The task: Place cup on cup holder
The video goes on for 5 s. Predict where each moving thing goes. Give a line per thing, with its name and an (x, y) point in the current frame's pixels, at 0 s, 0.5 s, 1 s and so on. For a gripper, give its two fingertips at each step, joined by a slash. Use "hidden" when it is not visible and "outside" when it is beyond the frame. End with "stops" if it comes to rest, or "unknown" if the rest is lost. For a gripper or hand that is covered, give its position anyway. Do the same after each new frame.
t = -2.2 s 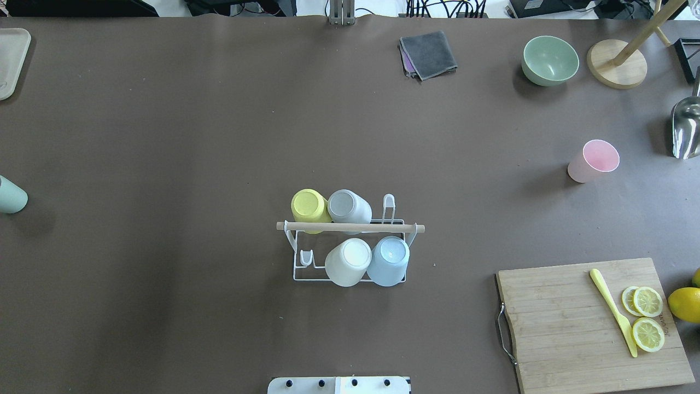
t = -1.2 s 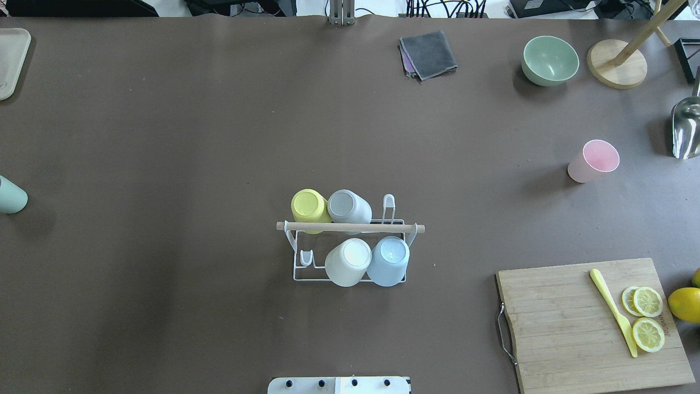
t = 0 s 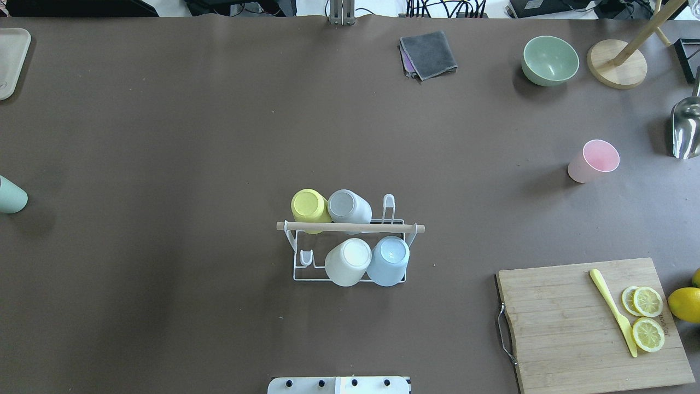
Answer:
robot's left gripper: outside outside outside outside (4, 137)/outside (9, 161)/outside outside (6, 175)/outside (15, 172)/outside (16, 175)/outside (12, 177)/outside
robot's right gripper: outside outside outside outside (682, 141)/outside (627, 158)/(665, 137) (598, 160)/(632, 132) (584, 151)/(614, 123) (579, 159)/(603, 130) (574, 151)/(592, 121) (573, 161)/(588, 131)

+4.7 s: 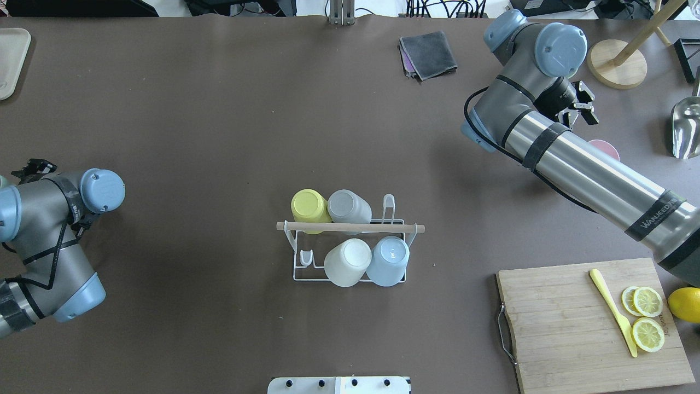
robot's left gripper: (15, 176)/outside (10, 178)/outside (7, 181)/outside (6, 181)/outside outside outside outside outside outside outside outside
robot's right gripper: (574, 155)/(590, 125) (573, 164)/(586, 133) (571, 163)/(580, 131) (571, 158)/(573, 126) (573, 161)/(572, 130) (576, 160)/(573, 129) (577, 162)/(576, 132) (578, 170)/(579, 141) (587, 178)/(587, 148) (590, 183)/(590, 153) (592, 183)/(591, 152)

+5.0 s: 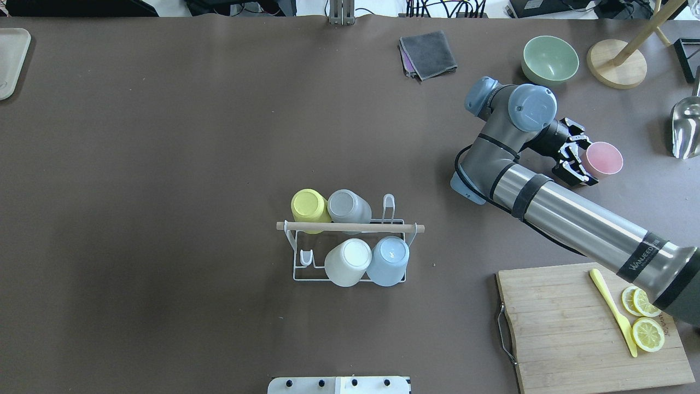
pink cup: (598, 163) (598, 163) (598, 163) (599, 163) (604, 162) (607, 151) (594, 150) (540, 149) (495, 145) (471, 138) (447, 132)
mint green cup: hidden hidden hidden hidden hidden hidden (0, 82) (76, 175) (151, 232) (223, 238) (293, 243)
robot's left gripper: outside outside outside outside outside outside outside (99, 157)/(102, 198) (176, 212)/(175, 256) (267, 204)/(269, 247) (311, 226)/(312, 268)
robot's right gripper: (592, 183)/(591, 152) (594, 184)/(593, 153) (594, 183)/(593, 153) (596, 180)/(595, 154) (601, 177)/(599, 153) (605, 169)/(603, 143) (591, 170)/(592, 140) (546, 166)/(550, 137) (497, 163)/(502, 133) (468, 156)/(474, 126) (444, 149)/(449, 120)

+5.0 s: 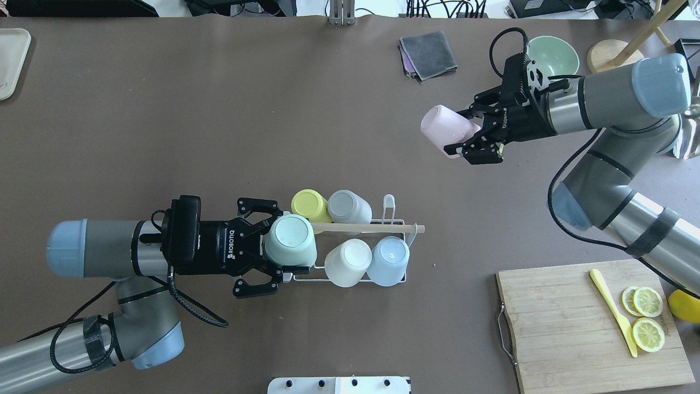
pink cup: (448, 131) (419, 141) (411, 149) (400, 157) (389, 171) (386, 181) (388, 186) (389, 203) stops
mint green cup: (292, 243) (304, 245) (307, 251) (306, 254) (305, 254) (307, 259) (311, 267) stops
robot's left gripper: (310, 225)/(311, 267) (322, 226)/(324, 266) (326, 234)/(328, 275) (325, 237)/(326, 278) (323, 237)/(325, 278) (324, 237)/(326, 277) (320, 230)/(322, 284) (319, 227)/(321, 281) (315, 218)/(318, 272) (293, 188)/(300, 239) (244, 128)/(261, 172)
robot's right gripper: (445, 149)/(451, 120) (410, 162)/(416, 130) (400, 173)/(406, 141) (393, 175)/(401, 143) (377, 188)/(387, 155) (375, 201)/(385, 169) (378, 205)/(387, 172) (380, 210)/(389, 175) (387, 212)/(398, 169) (434, 199)/(439, 159) (518, 174)/(527, 152)

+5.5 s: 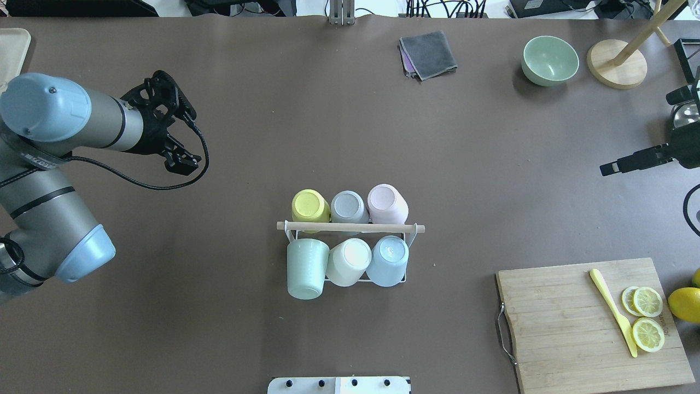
robot's left gripper: (171, 124)/(195, 159) (89, 148)/(120, 176) outside/(25, 189) outside outside outside outside stops
robot's right gripper: (597, 170)/(617, 163) (633, 157)/(661, 154) (684, 166)/outside outside outside outside outside outside outside outside outside

